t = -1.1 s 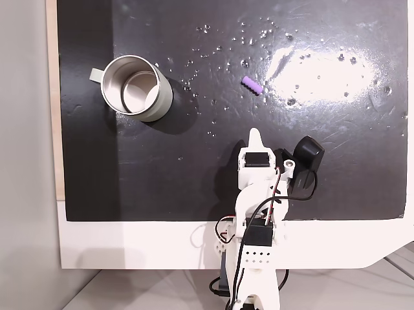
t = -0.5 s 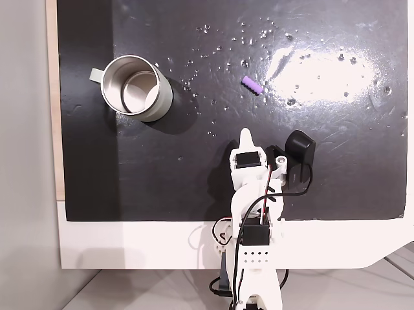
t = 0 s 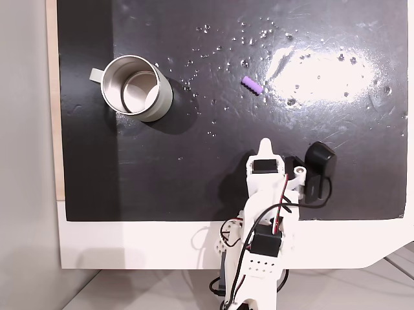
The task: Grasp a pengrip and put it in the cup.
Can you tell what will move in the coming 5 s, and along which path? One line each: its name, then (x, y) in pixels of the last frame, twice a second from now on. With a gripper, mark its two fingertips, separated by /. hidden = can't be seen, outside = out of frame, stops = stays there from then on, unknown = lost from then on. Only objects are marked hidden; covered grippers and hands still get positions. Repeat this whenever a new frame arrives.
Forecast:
gripper: (269, 147)/(269, 146) (298, 162)/(297, 162) (323, 148)/(323, 147) (340, 117)/(340, 117) (332, 87)/(332, 86) (301, 76)/(298, 69) (278, 79)/(266, 70) (261, 103)/(247, 98) (265, 91)/(248, 90) (263, 81)/(246, 82) (257, 88)/(241, 89)

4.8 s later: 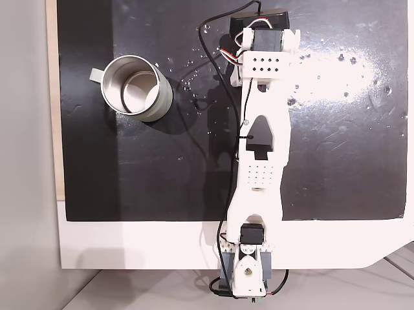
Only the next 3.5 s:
gripper: (257, 86)/(241, 87) (256, 95)/(250, 96) (257, 96)/(256, 96) (258, 82)/(257, 82) (215, 77)/(214, 77) (165, 83)/(165, 83) (136, 85)/(135, 85) (131, 88)/(122, 83)

